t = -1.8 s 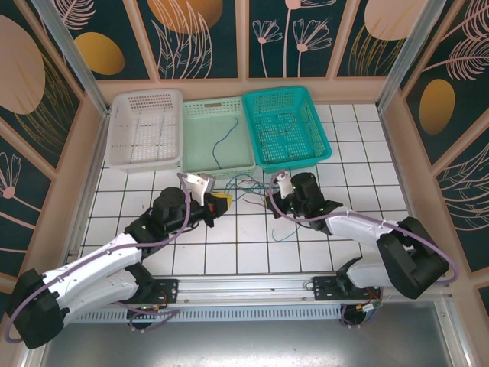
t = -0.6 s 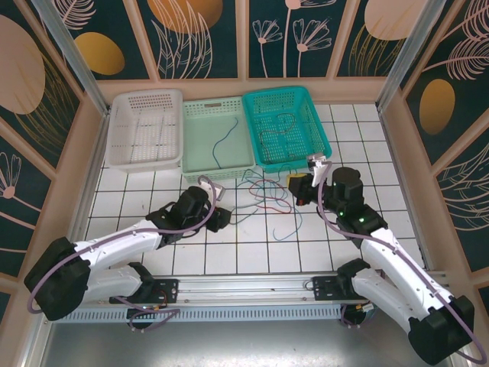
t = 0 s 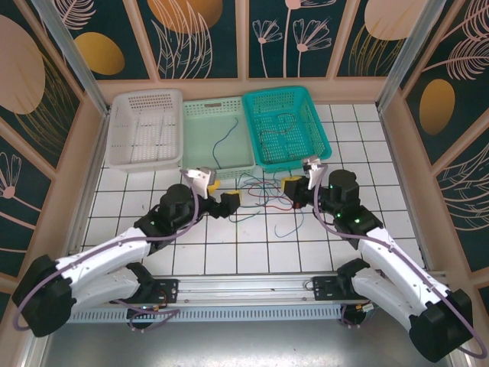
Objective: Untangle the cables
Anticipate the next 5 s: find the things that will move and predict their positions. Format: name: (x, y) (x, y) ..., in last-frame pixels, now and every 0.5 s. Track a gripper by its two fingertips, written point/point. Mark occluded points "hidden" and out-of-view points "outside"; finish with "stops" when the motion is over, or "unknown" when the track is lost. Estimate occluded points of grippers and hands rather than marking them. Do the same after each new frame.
green cable: (262, 185) (262, 186) (261, 186) (258, 185) (252, 185) (251, 189) (251, 191) (251, 191) (254, 189) (258, 189) (252, 183)
green cable: (253, 202) (253, 202) (253, 202) (250, 201) (235, 199) stops
red cable: (271, 196) (271, 196) (269, 196) (261, 195) (241, 192) (238, 191) (238, 191) (238, 191) (243, 190) (252, 196) (261, 203)
light blue cable: (271, 191) (271, 191) (270, 191) (266, 191) (248, 193) (247, 193) (247, 193) (247, 192) (250, 191) (255, 190) (261, 191)
light blue cable: (290, 216) (290, 216) (290, 216) (288, 215) (277, 212) stops
robot's left gripper: (220, 182)/(240, 192) (238, 172)/(255, 181) (248, 178)/(251, 180) (228, 172)/(229, 172) (219, 177)/(220, 178) (221, 173)/(222, 173) (223, 172)/(224, 173) (228, 171)/(228, 171) (230, 168)/(231, 168) (235, 169)/(235, 169) (229, 169)/(230, 169)
robot's right gripper: (282, 181)/(282, 181) (279, 179)/(279, 179) (280, 180)/(280, 180) (294, 184)/(294, 184) (300, 196)/(300, 196) (296, 183)/(312, 185) (299, 179)/(317, 180) (257, 193)/(270, 188) (237, 200)/(252, 197) (232, 186)/(249, 186) (240, 183)/(241, 183)

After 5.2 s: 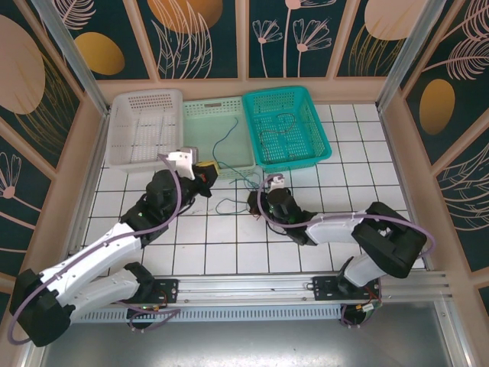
green cable: (246, 179) (212, 163) (173, 138) (160, 126) (149, 119) (151, 121) (154, 128) (156, 134) stops
robot's left gripper: (215, 163)/(216, 163) (159, 149)/(160, 149) (127, 140)/(128, 140) (121, 130)/(122, 129) (108, 119)/(109, 119) (116, 120)/(117, 119) (123, 133)/(123, 132) (106, 149)/(127, 131) (132, 139)/(157, 127) (195, 167)/(212, 167) (217, 192)/(232, 195)
robot's right gripper: (250, 193)/(251, 193) (258, 198)/(258, 198) (257, 200)/(258, 200) (256, 201)/(256, 201) (255, 201)/(255, 201) (250, 201)/(251, 201) (248, 201)/(249, 201) (246, 201)/(246, 201) (239, 199)/(250, 198) (258, 196)/(268, 195) (272, 201)/(285, 204)

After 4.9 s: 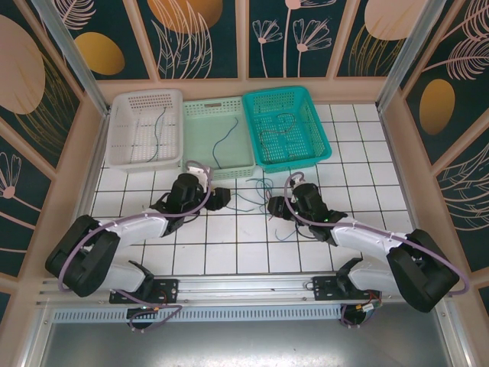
green cable: (248, 196) (247, 194) (246, 192) (245, 195) (243, 207) (244, 213) (251, 217) (257, 220) (260, 218) (260, 207) (257, 198)
red cable: (273, 204) (275, 205) (276, 207) (273, 212) (270, 217) (271, 214) (269, 209) (269, 206) (271, 206) (278, 204) (281, 204)
light blue cable: (271, 193) (273, 193) (276, 194) (280, 197) (284, 197) (285, 198) (285, 198) (284, 197) (285, 197) (290, 197) (292, 196)
light blue cable: (287, 221) (288, 221) (290, 220) (296, 220) (299, 221) (301, 221) stops
robot's left gripper: (213, 188)/(229, 191) (225, 198)/(235, 200) (228, 195)/(228, 195) (225, 199)/(225, 199) (228, 209)/(229, 209) (225, 210)/(225, 211) (240, 222)/(240, 222) (240, 221)/(240, 222) (244, 218)/(244, 218) (245, 212)/(245, 213) (238, 195)/(238, 195)
robot's right gripper: (271, 202)/(283, 204) (275, 201)/(287, 204) (277, 202)/(290, 206) (283, 207)/(293, 210) (290, 208)/(290, 208) (295, 199)/(295, 199) (288, 192)/(288, 193) (289, 190)/(289, 190) (299, 194)/(300, 194) (295, 193)/(300, 196) (291, 186)/(306, 194)

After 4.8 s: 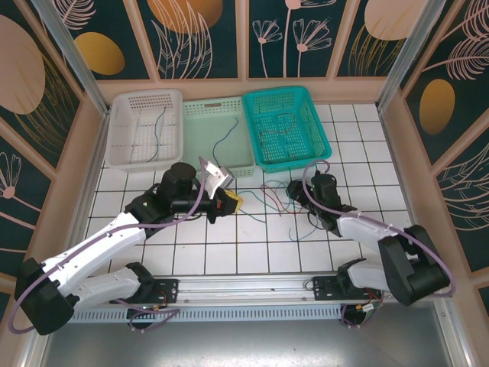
green cable: (261, 201) (253, 193) (251, 192) (252, 193) (254, 197) (258, 202) (262, 205) stops
red cable: (282, 203) (279, 205) (278, 204) (273, 202) stops
light blue cable: (293, 197) (290, 195) (290, 194) (288, 190) (288, 186) (291, 189) (291, 187) stops
robot's left gripper: (242, 201)/(242, 202) (233, 194)/(233, 194) (232, 192)/(232, 193) (233, 193)/(234, 193) (234, 195)/(235, 195) (243, 203)/(243, 204) (246, 205)/(246, 205) (246, 202)/(246, 202) (247, 198)/(247, 198) (246, 206)/(246, 206) (238, 206)/(252, 213)
robot's right gripper: (291, 187)/(305, 195) (286, 191)/(301, 197) (284, 190)/(305, 195) (277, 196)/(297, 198) (271, 186)/(286, 189) (273, 190)/(285, 194) (275, 187)/(286, 191) (281, 196)/(297, 202) (277, 190)/(294, 197) (288, 192)/(288, 192) (288, 193)/(288, 193)

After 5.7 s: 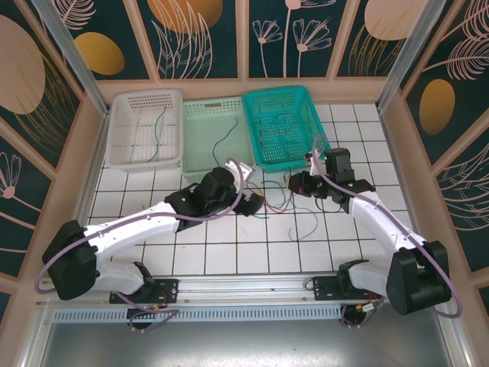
light blue cable: (293, 184) (290, 180) (289, 177) (280, 171) (264, 164) (231, 161) (228, 150) (227, 145) (226, 141) (228, 145) (229, 148)
robot's left gripper: (238, 179)/(261, 195) (268, 187)/(285, 207) (280, 180)/(290, 191) (278, 169)/(278, 169) (249, 158)/(250, 159) (213, 160)/(214, 160) (212, 156)/(212, 156) (206, 145)/(206, 145) (206, 153)/(207, 153) (205, 157)/(206, 157) (187, 155)/(212, 161)
robot's right gripper: (287, 184)/(287, 184) (283, 173)/(283, 173) (280, 167)/(280, 168) (282, 152)/(286, 152) (297, 146)/(303, 147) (312, 142)/(317, 144) (255, 79)/(257, 80) (229, 102)/(231, 104) (204, 115)/(205, 115) (209, 117)/(216, 120) (215, 121)/(228, 129)

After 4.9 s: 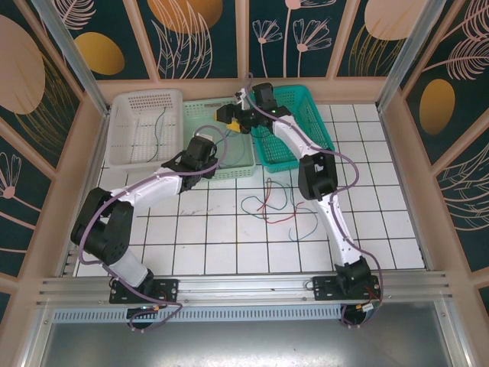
light blue cable: (228, 148) (231, 149) (231, 147) (227, 143) (219, 140) (211, 137) (205, 135) (205, 137) (205, 140) stops
robot's left gripper: (192, 157)/(209, 161) (199, 148)/(224, 154) (230, 157)/(246, 161) (237, 145)/(242, 146) (230, 141)/(230, 141) (203, 125)/(203, 125) (197, 133)/(197, 133) (193, 138)/(213, 133) (211, 138)/(234, 139) (242, 190)/(262, 201) (240, 194)/(262, 206)
robot's right gripper: (214, 119)/(227, 127) (214, 121)/(227, 129) (209, 113)/(220, 124) (209, 110)/(219, 122) (208, 109)/(219, 121) (221, 126)/(233, 138) (225, 138)/(235, 148) (229, 128)/(239, 134) (276, 154)/(294, 158) (311, 176)/(323, 182) (312, 183)/(318, 186)

